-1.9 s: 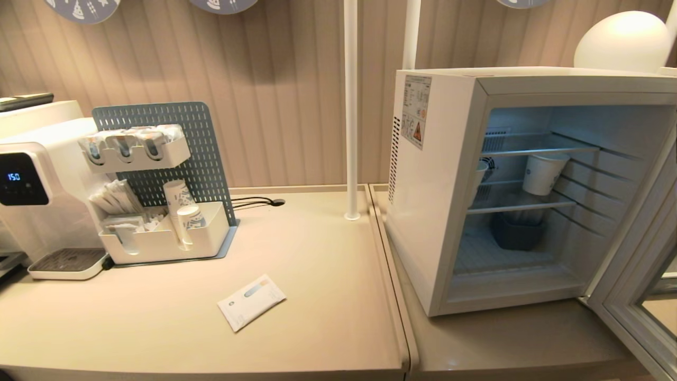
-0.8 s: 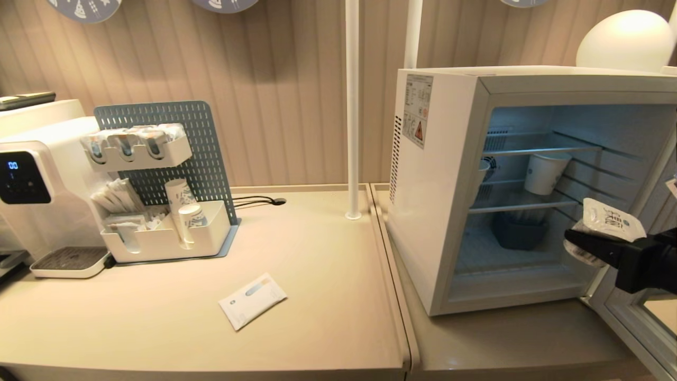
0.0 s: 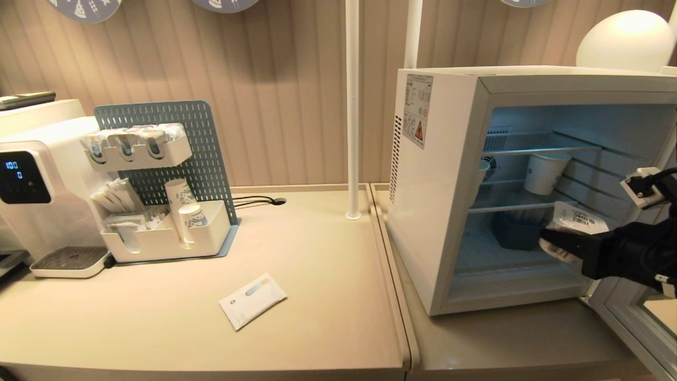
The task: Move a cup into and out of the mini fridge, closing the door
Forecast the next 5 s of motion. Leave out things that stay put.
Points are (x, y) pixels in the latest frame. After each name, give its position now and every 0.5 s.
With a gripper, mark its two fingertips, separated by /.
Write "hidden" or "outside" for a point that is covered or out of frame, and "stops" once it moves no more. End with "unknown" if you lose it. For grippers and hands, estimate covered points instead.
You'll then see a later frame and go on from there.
small yogurt cup with foil lid: (571, 232) (539, 211) (522, 201) (515, 194) (510, 189) (506, 186) stops
robot's right gripper: (539, 236)/(557, 233) (512, 212)/(529, 209) (498, 204)/(514, 202) (495, 198)/(511, 196) (493, 195)/(508, 195) (487, 199)/(501, 199) (484, 201)/(498, 201) (477, 201)/(503, 200) (476, 207)/(510, 205) (491, 210)/(531, 208) (515, 213)/(559, 211)

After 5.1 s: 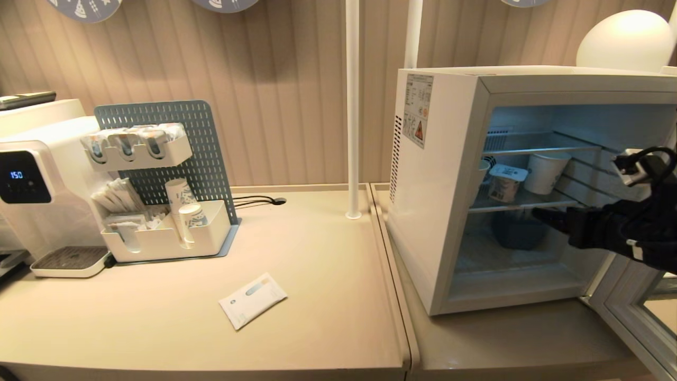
small yogurt cup with foil lid: (506, 183) (506, 183) (505, 184) (505, 184) (504, 183) (500, 179) (480, 165) (466, 156) (437, 156) (401, 157) (365, 158)
mini fridge door with glass window: (652, 271) (652, 271) (652, 271) (652, 271) (651, 269) (649, 263) (635, 235) (623, 220) (607, 220) (585, 222) (551, 221)
robot's right gripper: (530, 216)/(566, 214) (636, 242)/(637, 242) outside outside outside stops

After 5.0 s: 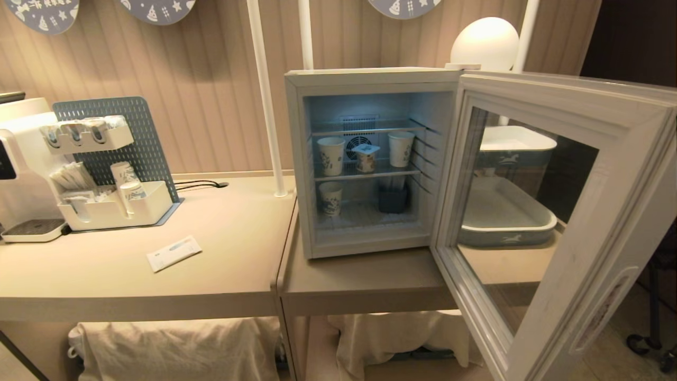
small yogurt cup with foil lid: (365, 158) (351, 158) stops
mini fridge door with glass window: (551, 221) (527, 218) (526, 218) (526, 218) (526, 218) (449, 215) (382, 194) (364, 176) stops
robot's right gripper: outside outside outside (571, 224)/(572, 224) (520, 233)/(520, 233) (453, 225)/(453, 225) (395, 200)/(396, 200) (362, 195)/(363, 195) (369, 191)/(370, 190) (483, 150)/(484, 150) outside

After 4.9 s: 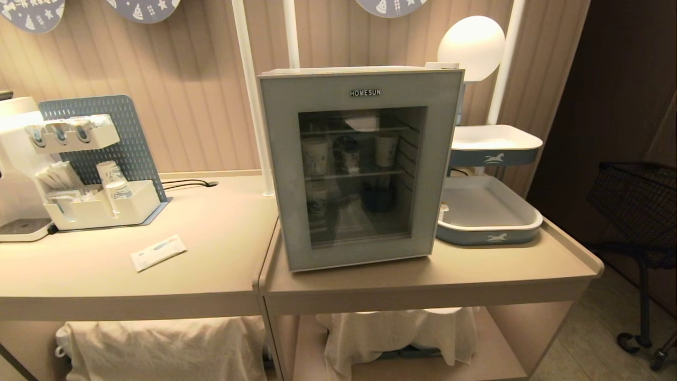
robot's left gripper: outside outside outside outside outside outside outside outside outside (113, 185)/(135, 179) (170, 187)/(180, 182)

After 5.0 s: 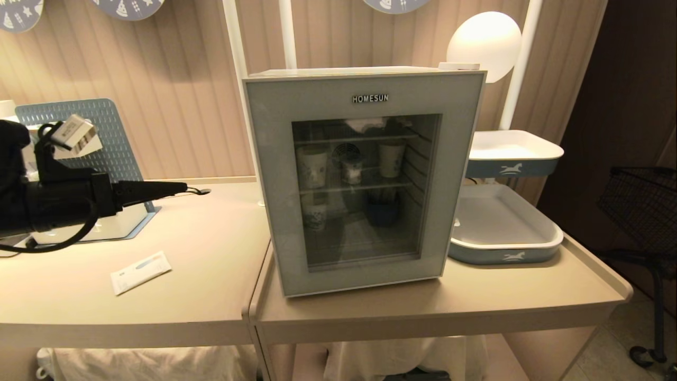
mini fridge door with glass window: (365, 183) (365, 183) (365, 183) (365, 184) (366, 185) (366, 187) (369, 193) (373, 202) (377, 211) stops
robot's left gripper: (170, 187)/(180, 182) (218, 199)/(222, 204) (249, 210)/(254, 219) (263, 213)/(267, 222) (267, 211)/(272, 222) (271, 211)/(275, 223) (274, 212)/(276, 228) (278, 223)/(275, 250) (258, 237)/(256, 260) (244, 236)/(244, 237) (282, 222)/(282, 222)

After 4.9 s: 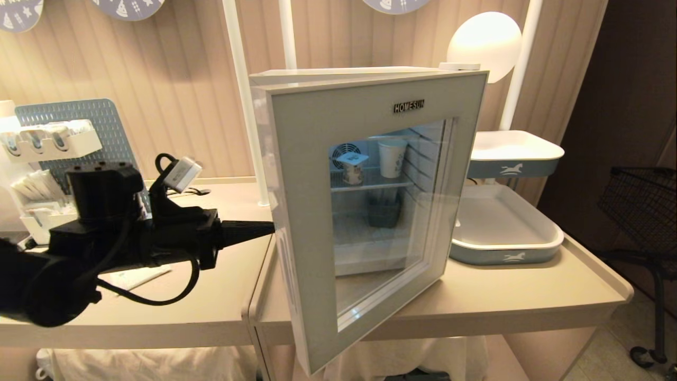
mini fridge door with glass window: (377, 211) (377, 211) (390, 224) (424, 234) (496, 239) (556, 243) (563, 243) stops
robot's left gripper: (270, 223)/(271, 224) (303, 231)/(303, 232) (327, 247)/(327, 248) (374, 273)/(374, 274) (448, 308)/(450, 310) (501, 324)/(503, 326) (392, 235)/(394, 236) (157, 169)/(159, 169) outside outside outside

